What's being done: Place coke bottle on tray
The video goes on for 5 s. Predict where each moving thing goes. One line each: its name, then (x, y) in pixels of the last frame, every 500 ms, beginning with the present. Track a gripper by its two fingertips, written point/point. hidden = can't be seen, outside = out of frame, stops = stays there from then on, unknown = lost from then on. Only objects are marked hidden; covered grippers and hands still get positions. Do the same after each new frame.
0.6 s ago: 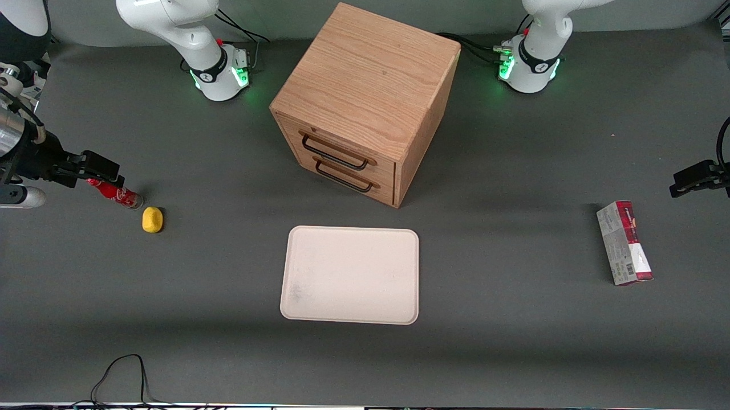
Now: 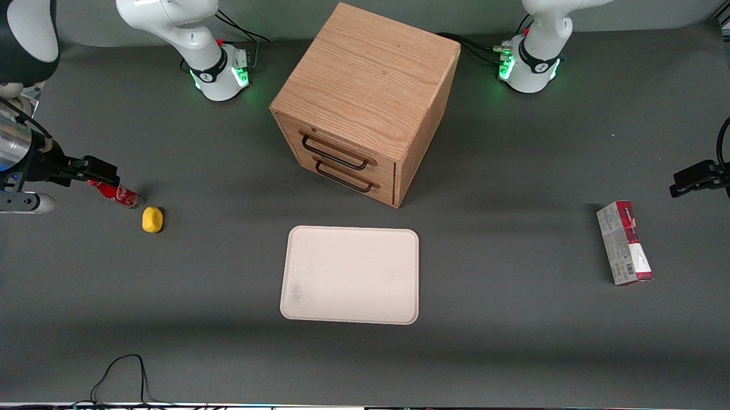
red coke bottle: (116, 192) (116, 192) (116, 192) (116, 192) (116, 192) (116, 192) (116, 192) (116, 192) (100, 201) (77, 207) (94, 208)
gripper: (73, 182)/(117, 183) (45, 192)/(83, 190) (62, 179)/(93, 176) (74, 181)/(104, 178) (81, 187)/(111, 185) (85, 190)/(114, 187) (94, 188)/(116, 186) (100, 188)/(111, 187) (77, 197)/(89, 195) (43, 201)/(59, 200) (58, 199)/(77, 198)

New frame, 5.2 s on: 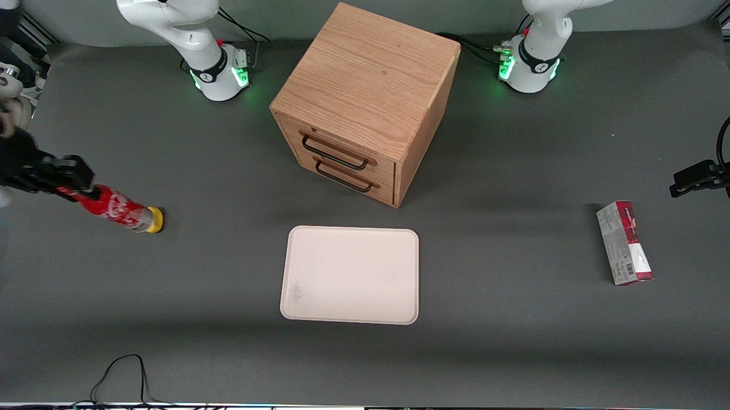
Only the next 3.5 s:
red coke bottle: (113, 206) (239, 252) (268, 272) (297, 290) stops
gripper: (91, 198)/(109, 197) (218, 245)/(235, 245) (275, 282)/(289, 282) (285, 287)/(299, 287) (270, 290)/(302, 289) (207, 280)/(247, 277) (111, 216)/(154, 214) (89, 168)/(129, 167)

